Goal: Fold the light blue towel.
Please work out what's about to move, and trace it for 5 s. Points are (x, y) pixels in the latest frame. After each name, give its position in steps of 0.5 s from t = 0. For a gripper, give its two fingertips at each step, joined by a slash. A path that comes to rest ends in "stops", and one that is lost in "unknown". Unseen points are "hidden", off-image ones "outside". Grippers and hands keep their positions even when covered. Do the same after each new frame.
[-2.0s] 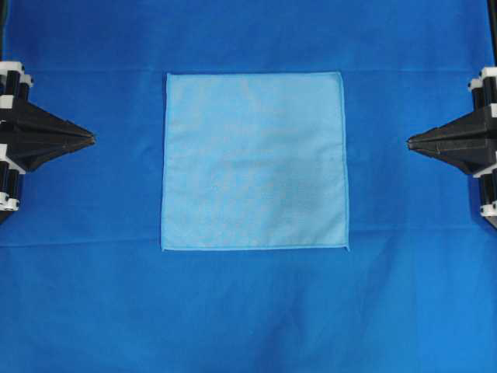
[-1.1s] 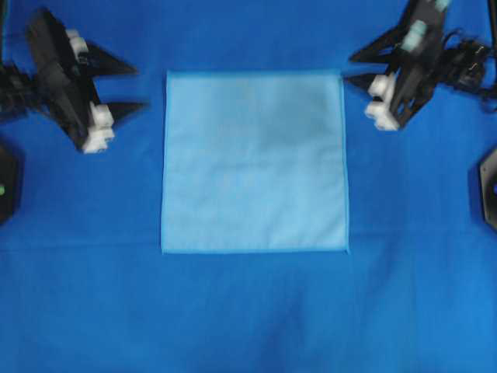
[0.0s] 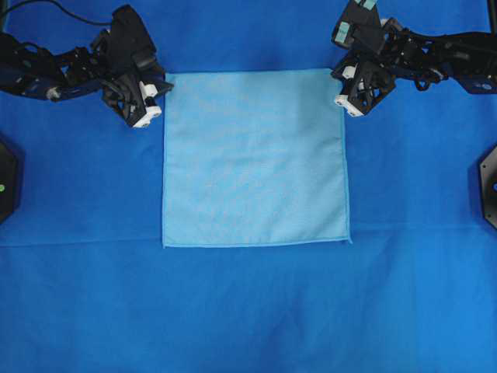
light blue towel: (256, 159) (254, 159) (254, 149) (253, 169) (252, 186) (252, 195) stops
robot's left gripper: (165, 66)/(175, 85) (171, 71)/(173, 76) (173, 60)/(175, 65) (166, 103)/(168, 108) (174, 186)/(174, 192) (167, 228)/(167, 234) (166, 228)/(165, 235) (170, 198)/(165, 243) (181, 147)/(183, 190) (178, 130)/(184, 168) (176, 135)/(180, 160)
robot's right gripper: (331, 76)/(337, 65) (336, 79)/(343, 68) (339, 68)/(347, 57) (335, 110)/(341, 98) (330, 189)/(333, 176) (331, 232)/(332, 218) (328, 232)/(330, 217) (328, 249)/(331, 204) (324, 181)/(336, 141) (325, 177)/(339, 141) (326, 173)/(338, 142)

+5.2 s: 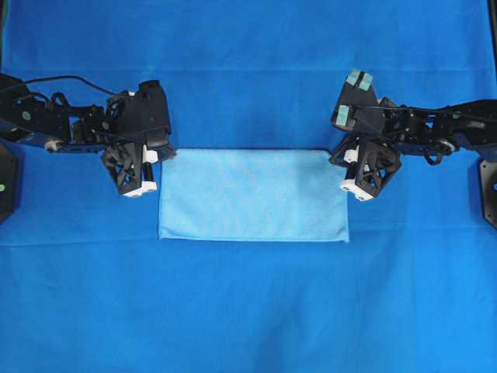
light blue towel: (253, 195) (253, 195) (252, 165) (255, 144) (261, 131) (251, 135) (259, 140) (327, 145) (307, 142) (279, 146) (277, 147)
robot's left gripper: (174, 148)/(175, 154) (176, 150)/(177, 156) (166, 134)/(166, 141) (155, 131)/(156, 139) (191, 190)/(190, 198) (245, 224)/(243, 232) (261, 227)/(259, 235) (341, 241)/(340, 249) (313, 235)/(311, 243) (260, 229)/(259, 237) (260, 228)/(259, 235)
robot's right gripper: (330, 163)/(335, 151) (330, 162)/(335, 149) (337, 150)/(341, 135) (349, 137)/(352, 122) (314, 65)/(321, 51) (258, 34)/(265, 19) (263, 37)/(270, 22) (325, 45)/(332, 30) (307, 44)/(314, 30) (261, 50)/(267, 36) (259, 54)/(264, 39)

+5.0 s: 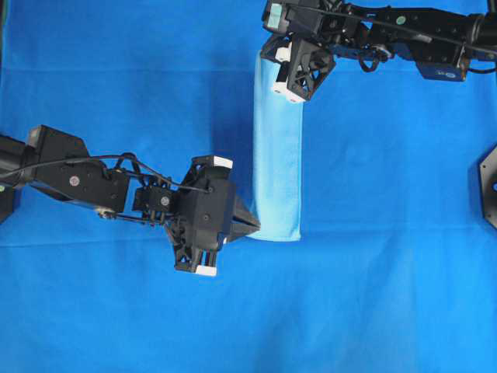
light blue towel: (277, 147) (259, 149) (256, 148) (256, 148) (256, 148) (256, 148) (256, 147) (256, 144) (256, 141) (256, 135) (256, 140)
robot's left gripper: (261, 228)/(259, 235) (266, 196)/(257, 248) (228, 137)/(225, 189) (163, 92)/(169, 143) (155, 90)/(162, 140) (171, 81)/(179, 131) (219, 47)/(233, 90) (223, 41)/(240, 77) (228, 58)/(231, 64) (229, 49)/(232, 56) (232, 55)/(235, 62)
robot's right gripper: (259, 54)/(264, 40) (253, 64)/(267, 23) (272, 76)/(285, 33) (332, 99)/(348, 56) (341, 105)/(356, 63) (323, 100)/(340, 60) (295, 81)/(313, 45) (287, 79)/(306, 47) (292, 70)/(299, 57) (292, 59)/(299, 46) (295, 60)/(303, 46)

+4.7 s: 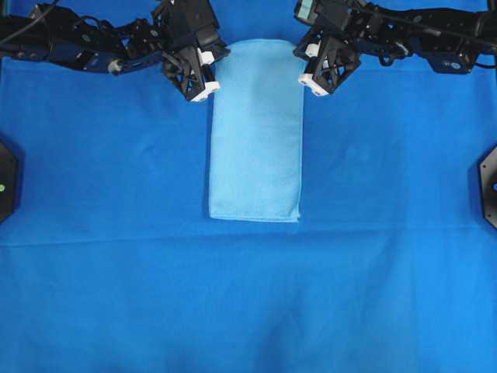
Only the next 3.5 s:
light blue towel: (256, 131) (256, 146) (256, 167) (256, 176) stops
robot's left gripper: (231, 43)/(234, 50) (232, 72)/(234, 80) (224, 152)/(224, 160) (225, 192)/(225, 200) (229, 183)/(227, 209) (214, 174)/(211, 207) (149, 152)/(145, 191) (78, 144)/(72, 184)
robot's right gripper: (294, 54)/(301, 40) (293, 79)/(300, 64) (294, 147)/(299, 131) (294, 188)/(298, 172) (282, 202)/(289, 170) (286, 221)/(292, 176) (353, 195)/(354, 144) (426, 181)/(424, 130)

